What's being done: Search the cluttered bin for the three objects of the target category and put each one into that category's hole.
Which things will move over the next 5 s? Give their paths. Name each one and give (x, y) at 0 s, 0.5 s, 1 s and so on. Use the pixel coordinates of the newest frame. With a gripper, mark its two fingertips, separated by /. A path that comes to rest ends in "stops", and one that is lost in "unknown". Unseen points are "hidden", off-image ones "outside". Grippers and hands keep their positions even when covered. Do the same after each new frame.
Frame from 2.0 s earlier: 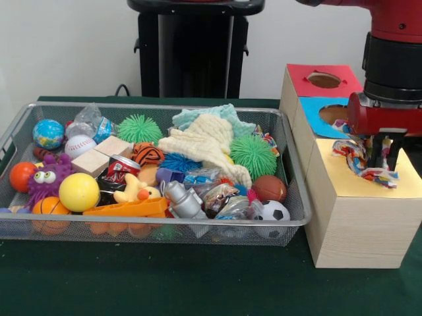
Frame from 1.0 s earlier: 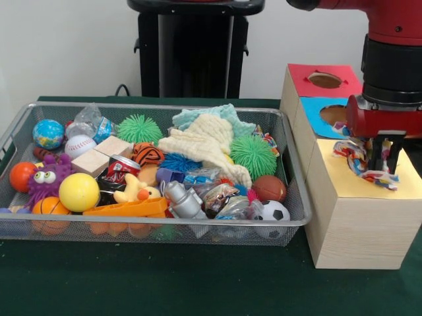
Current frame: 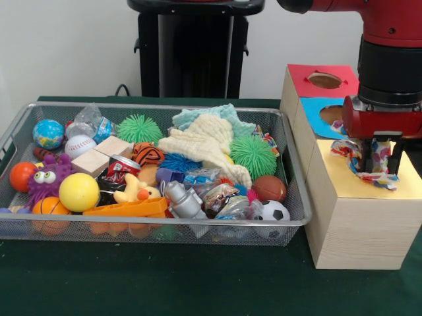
crumpled polka-dot paper: (366, 157) (366, 157) (366, 157) (365, 156) (366, 153) (366, 152) (364, 149) (361, 151) (360, 151) (360, 153) (361, 159)
black two-finger gripper: (365, 178)/(391, 180) (365, 178)/(391, 180) (365, 178)/(391, 180) (364, 177)/(390, 179) (365, 172)/(396, 172) (361, 169)/(404, 171) (356, 168)/(399, 170) (365, 169)/(382, 170) (364, 170)/(380, 170) (363, 171)/(380, 172) (362, 179)/(378, 180)

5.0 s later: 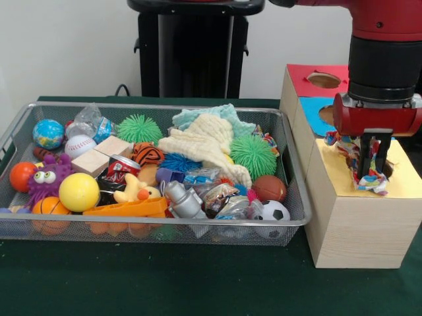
black two-finger gripper: (362, 179)/(378, 180) (362, 179)/(378, 180) (364, 180)/(380, 180) (371, 180)/(386, 180) (372, 180)/(387, 180) (371, 178)/(387, 179) (365, 176)/(380, 176) (359, 172)/(374, 173) (358, 178)/(373, 179) (359, 185)/(374, 186) (360, 186)/(375, 187)

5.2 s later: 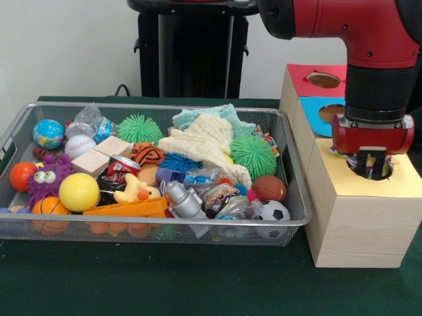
crumpled polka-dot paper: (366, 164) (366, 164) (367, 162) (367, 161) (367, 158) (367, 155) (367, 155) (366, 144) (366, 140) stops
black two-finger gripper: (360, 186)/(376, 187) (360, 186)/(376, 187) (351, 184)/(384, 186) (351, 184)/(384, 186) (351, 179)/(386, 181) (351, 176)/(386, 178) (351, 175)/(386, 177) (352, 166)/(386, 169) (353, 163)/(386, 166) (358, 161)/(385, 163) (365, 158)/(383, 159)

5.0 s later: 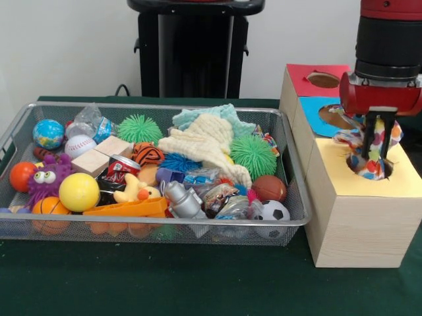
black two-finger gripper: (365, 158)/(383, 159) (367, 155)/(391, 156) (359, 154)/(400, 157) (361, 146)/(403, 149) (379, 114)/(417, 118) (407, 89)/(421, 93) (408, 85)/(421, 89) (403, 91)/(415, 92) (386, 113)/(398, 114) (360, 127)/(373, 128) (360, 130)/(373, 131)

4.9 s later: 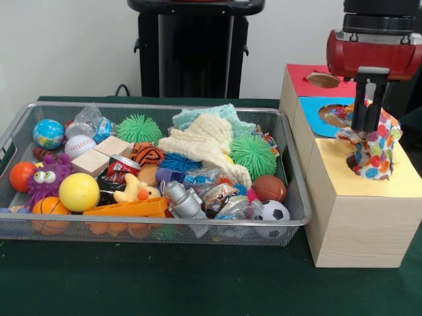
crumpled polka-dot paper: (371, 137) (371, 137) (368, 137) (359, 140) (368, 139) (387, 137) (385, 143) stops
black two-finger gripper: (357, 130)/(371, 132) (369, 129)/(382, 130) (358, 139)/(371, 140) (342, 152)/(354, 153) (363, 145)/(374, 146) (395, 133)/(407, 134) (373, 150)/(385, 152) (368, 156)/(379, 158) (361, 170)/(373, 172) (347, 187)/(359, 189) (359, 178)/(371, 179)

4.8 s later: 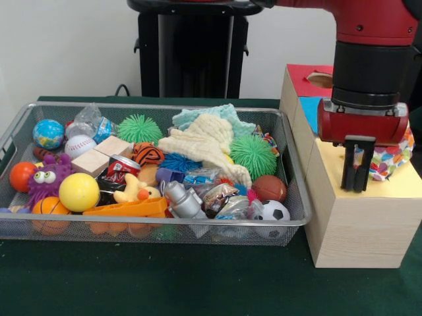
black two-finger gripper: (347, 190)/(359, 191) (376, 160)/(389, 161) (389, 114)/(401, 115) (363, 113)/(375, 114) (345, 125)/(357, 126) (349, 126)/(361, 127) (354, 126)/(366, 127) (350, 145)/(361, 146) (351, 155)/(362, 156) (359, 157)/(370, 159) (363, 163)/(375, 164)

